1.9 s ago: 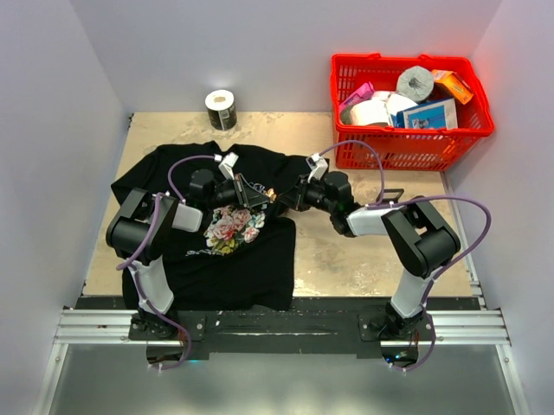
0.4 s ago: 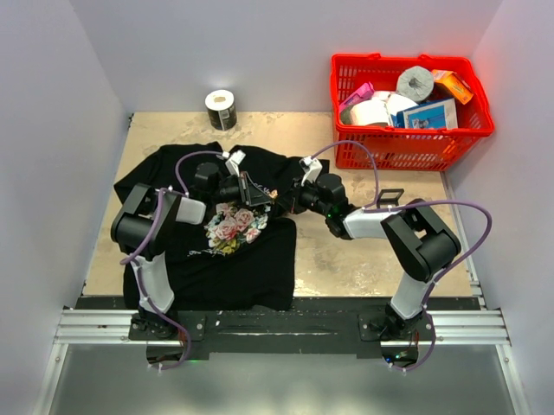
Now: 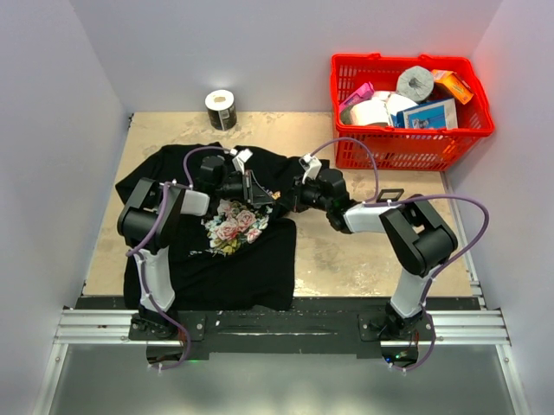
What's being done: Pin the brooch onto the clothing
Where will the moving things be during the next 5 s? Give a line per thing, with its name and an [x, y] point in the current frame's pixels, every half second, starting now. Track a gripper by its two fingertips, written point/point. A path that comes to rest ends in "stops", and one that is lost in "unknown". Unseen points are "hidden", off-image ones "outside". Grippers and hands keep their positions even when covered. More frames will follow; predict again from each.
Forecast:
robot's left gripper: [275, 201]/[275, 201] [273, 204]/[274, 204] [274, 205]/[274, 205] [274, 206]/[274, 206] [275, 209]/[275, 209] [276, 209]/[276, 210] [276, 207]/[277, 208] [275, 207]/[275, 207] [274, 205]/[275, 206] [267, 190]/[278, 197] [227, 160]/[245, 166]
robot's right gripper: [276, 200]/[277, 200] [275, 204]/[275, 204] [274, 206]/[275, 205] [274, 207]/[275, 207] [275, 210]/[275, 210] [276, 210]/[276, 210] [278, 206]/[279, 206] [279, 205]/[281, 204] [279, 199]/[287, 196] [286, 193]/[296, 190] [308, 183]/[321, 183]

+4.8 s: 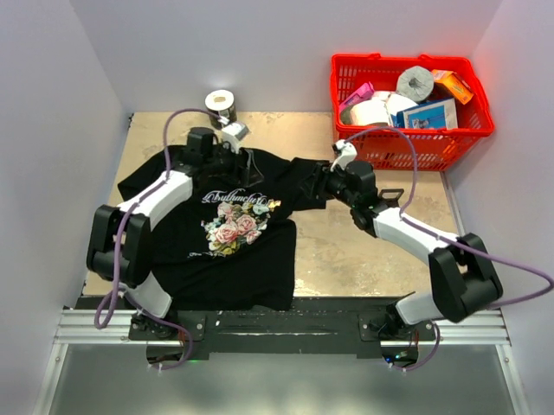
robot's left gripper: [247, 169]/[262, 178] [187, 158]/[210, 160] [160, 175]/[184, 176] [162, 187]/[186, 188] [171, 188]/[178, 188] [167, 187]/[168, 187] [155, 187]/[157, 187] [145, 172]/[164, 170] [218, 153]/[239, 160] [242, 149]/[261, 157] [245, 154]/[258, 159]
robot's right gripper: [300, 183]/[312, 181] [323, 185]/[334, 187] [319, 192]/[329, 193] [314, 199]/[325, 199] [316, 198]/[326, 199] [325, 197]/[326, 198] [333, 194]/[333, 194] [329, 193]/[338, 194] [290, 203]/[302, 200] [287, 229]/[298, 226] [288, 232]/[297, 230]

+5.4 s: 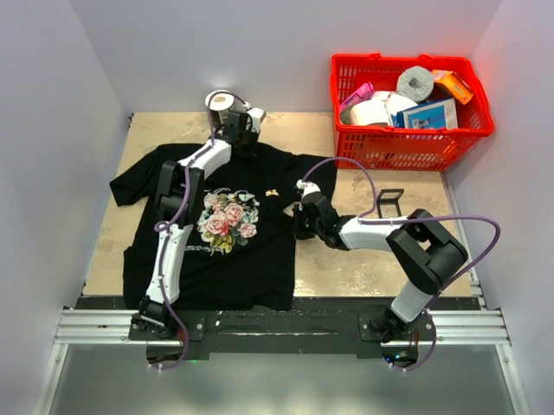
robot's left gripper: [252, 151]/[254, 152] [244, 143]/[245, 143] [241, 138]/[255, 141] [232, 115]/[256, 123] [172, 156]/[197, 151] [170, 161]/[193, 153] [170, 146]/[191, 138] [170, 142]/[191, 135] [148, 111]/[176, 106] [124, 104]/[162, 103] [132, 144]/[169, 144]
robot's right gripper: [291, 231]/[291, 231] [298, 237]/[298, 237] [300, 239]/[307, 239] [284, 196]/[300, 194] [273, 169]/[288, 167] [276, 165]/[289, 164] [277, 158]/[290, 159] [277, 156]/[291, 157] [280, 136]/[297, 136] [309, 141]/[330, 140] [338, 155]/[360, 156]

